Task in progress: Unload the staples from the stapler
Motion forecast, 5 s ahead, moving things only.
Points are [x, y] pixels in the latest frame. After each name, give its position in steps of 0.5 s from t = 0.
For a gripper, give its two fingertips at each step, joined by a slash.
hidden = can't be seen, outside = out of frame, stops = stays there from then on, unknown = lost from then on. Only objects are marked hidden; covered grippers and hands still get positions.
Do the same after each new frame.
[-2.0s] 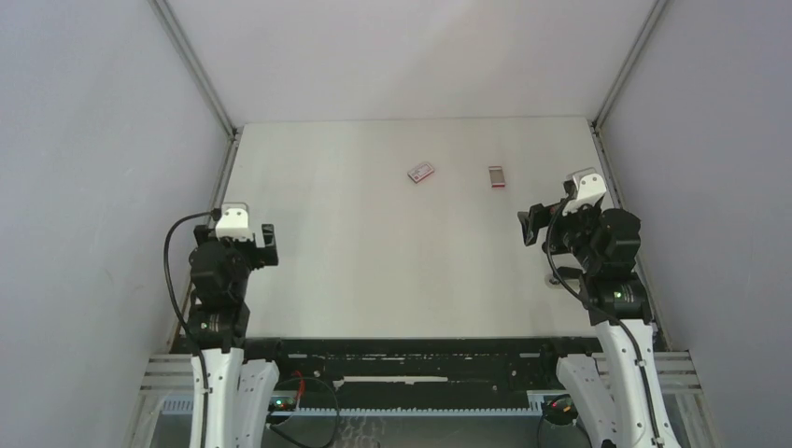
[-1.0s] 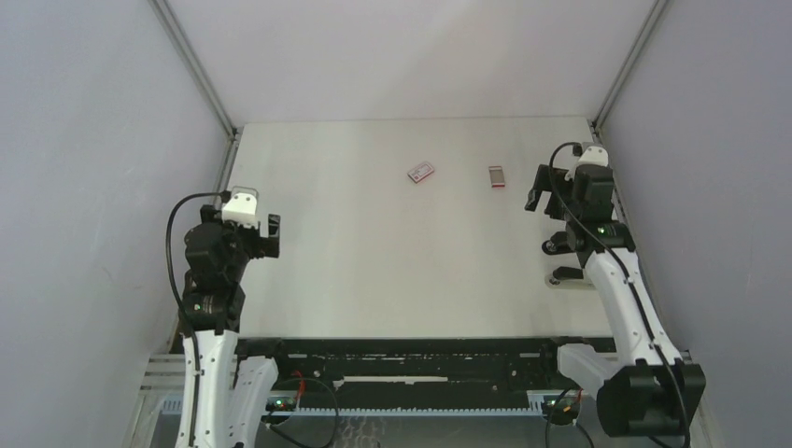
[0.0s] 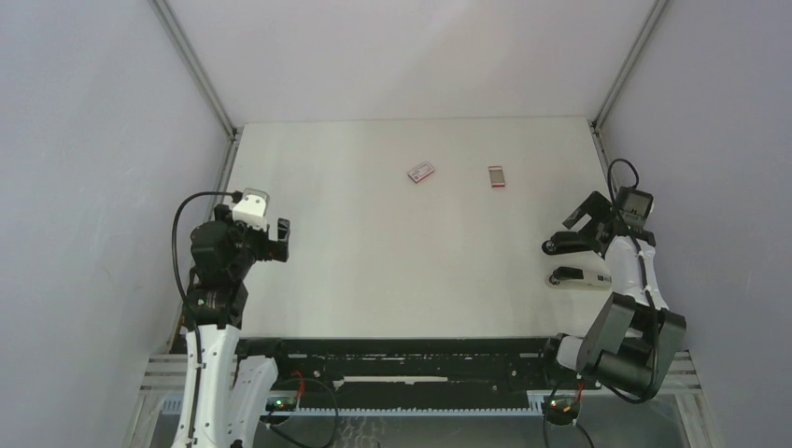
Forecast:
black stapler: [572, 243] [572, 243] [572, 243] [572, 243] [570, 241] [569, 240] [569, 240] [563, 236] [543, 230] [522, 224] [515, 226]
robot's right gripper: [567, 225]/[595, 249] [566, 227]/[593, 251] [567, 220]/[596, 243] [559, 216]/[588, 236] [540, 208]/[572, 223] [564, 201]/[595, 220] [565, 221]/[593, 242] [541, 225]/[572, 240] [514, 219]/[546, 223] [513, 223]/[532, 221] [516, 221]/[525, 220]

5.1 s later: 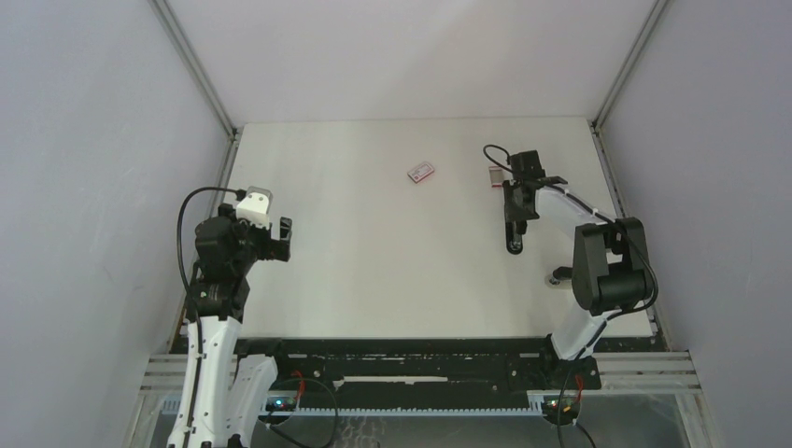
black stapler: [512, 226] [471, 238] [425, 250] [412, 249] stops
robot's left gripper: [252, 222]/[290, 231] [252, 222]/[290, 231] [251, 222]/[290, 231] [251, 222]/[290, 231] [252, 222]/[290, 231] [277, 225]/[309, 243] [342, 211]/[360, 240] [398, 209]/[407, 241] [420, 221]/[424, 251] [424, 237]/[426, 261] [426, 245]/[427, 254]
robot's right gripper: [512, 219]/[521, 218] [471, 229]/[478, 225] [424, 247]/[428, 240] [409, 248]/[411, 240] [404, 254]/[409, 227] [438, 203]/[458, 173] [472, 216]/[496, 192] [487, 219]/[512, 197] [492, 218]/[517, 197] [506, 216]/[532, 197] [504, 217]/[529, 199]

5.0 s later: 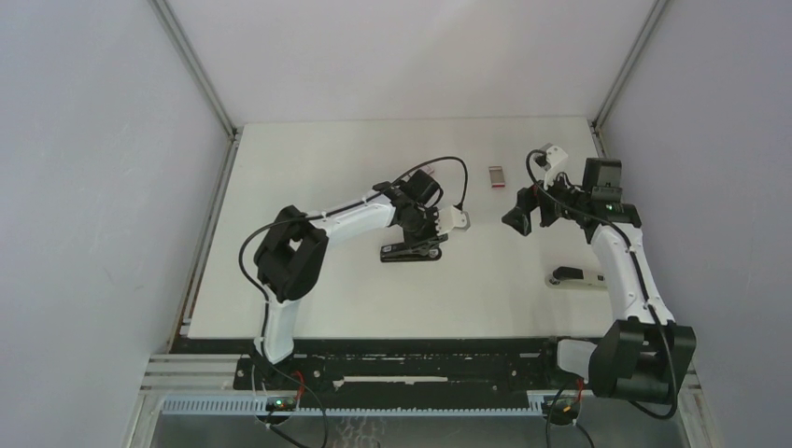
robot's right gripper: [503, 218]/[527, 200] [478, 224]/[495, 221] [459, 221]/[468, 232] [445, 227]/[453, 237] [441, 233]/[448, 241] [437, 237]/[443, 245] [440, 237]/[446, 245] [437, 241]/[443, 248] [438, 236]/[444, 242] [438, 237]/[445, 243] [431, 243]/[437, 250]

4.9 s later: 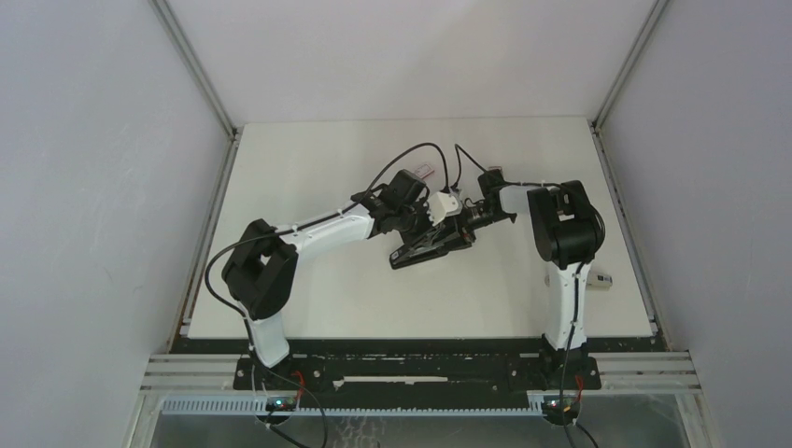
black stapler: [418, 251] [418, 251] [418, 251] [418, 251] [417, 250] [414, 249] [407, 251] stops
robot's left gripper: [427, 236]/[431, 245] [426, 236]/[430, 245] [426, 236]/[430, 245] [426, 236]/[430, 245] [423, 234]/[427, 242] [400, 232]/[404, 241] [370, 245]/[375, 253] [359, 253]/[363, 262] [355, 255]/[360, 264] [351, 258]/[356, 266] [349, 261]/[354, 270]

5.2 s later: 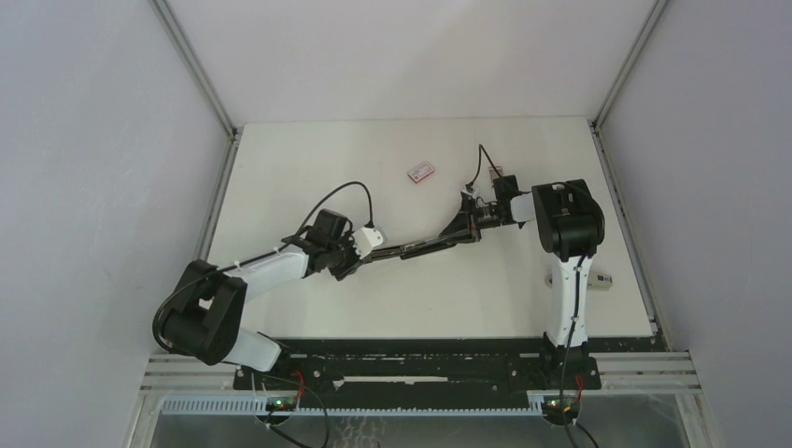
robot's left gripper: [349, 262]/[354, 270] [344, 257]/[352, 271] [339, 254]/[351, 275] [363, 239]/[373, 261] [383, 233]/[391, 251] [392, 242]/[399, 256] [393, 240]/[401, 253] [396, 237]/[403, 248] [400, 244]/[405, 252] [403, 250]/[406, 255] [404, 253]/[405, 257]

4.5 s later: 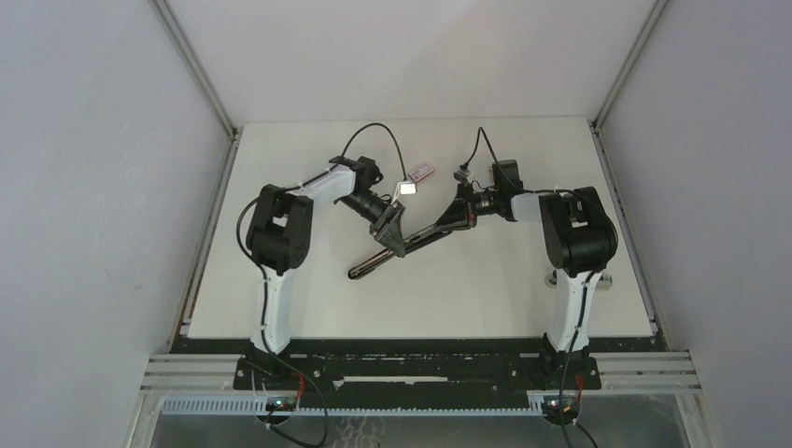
black stapler: [400, 249] [399, 251] [398, 254] [397, 256] [398, 256] [398, 254] [394, 254] [388, 249] [383, 240] stops
robot's right gripper: [434, 226]/[434, 227] [433, 227]/[433, 229] [430, 230]/[431, 231] [431, 230]/[431, 232] [431, 230]/[431, 231] [431, 226]/[431, 228] [432, 226]/[432, 229] [445, 216]/[447, 222] [455, 210]/[460, 217] [457, 208]/[462, 214] [458, 206]/[465, 214]

